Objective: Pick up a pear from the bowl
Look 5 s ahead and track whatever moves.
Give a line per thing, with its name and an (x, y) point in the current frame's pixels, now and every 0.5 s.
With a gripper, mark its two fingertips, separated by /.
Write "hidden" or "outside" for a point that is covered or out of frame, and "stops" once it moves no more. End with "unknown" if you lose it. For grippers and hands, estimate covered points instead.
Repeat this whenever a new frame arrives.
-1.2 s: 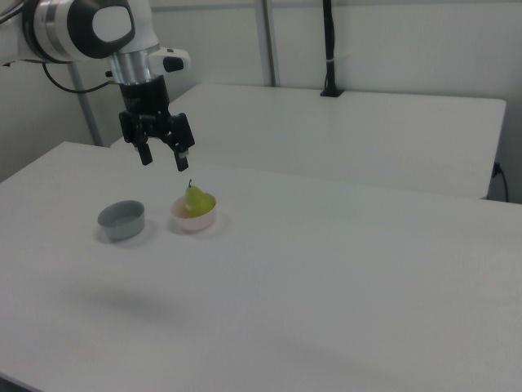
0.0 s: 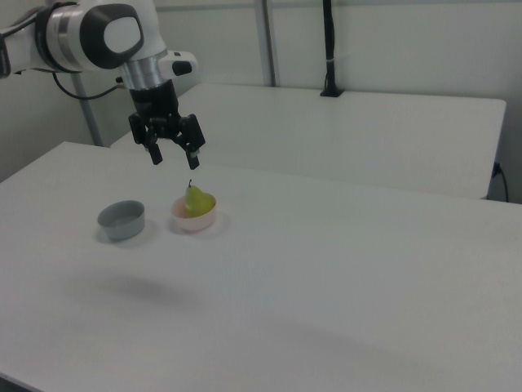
green pear: (198, 203) (198, 203) (198, 203) (198, 203) (198, 203) (198, 203) (197, 197) (197, 188) (197, 179) (227, 185) (260, 192)
gripper: (195, 166)/(162, 162) (199, 166)/(165, 166) (207, 188)/(174, 188) (210, 196)/(180, 195) (207, 202)/(181, 201) (208, 201)/(182, 200) (208, 203)/(184, 203) (208, 202)/(185, 201) (206, 180)/(183, 180) (242, 173)/(218, 172) (277, 187)/(254, 185)

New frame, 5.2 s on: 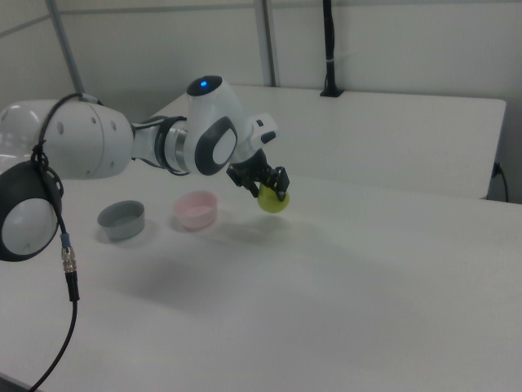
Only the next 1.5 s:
green pear: (272, 195) (276, 208) stops
gripper: (283, 197)/(259, 194) (287, 210)/(262, 208) (272, 193)/(240, 190) (200, 165)/(167, 163)

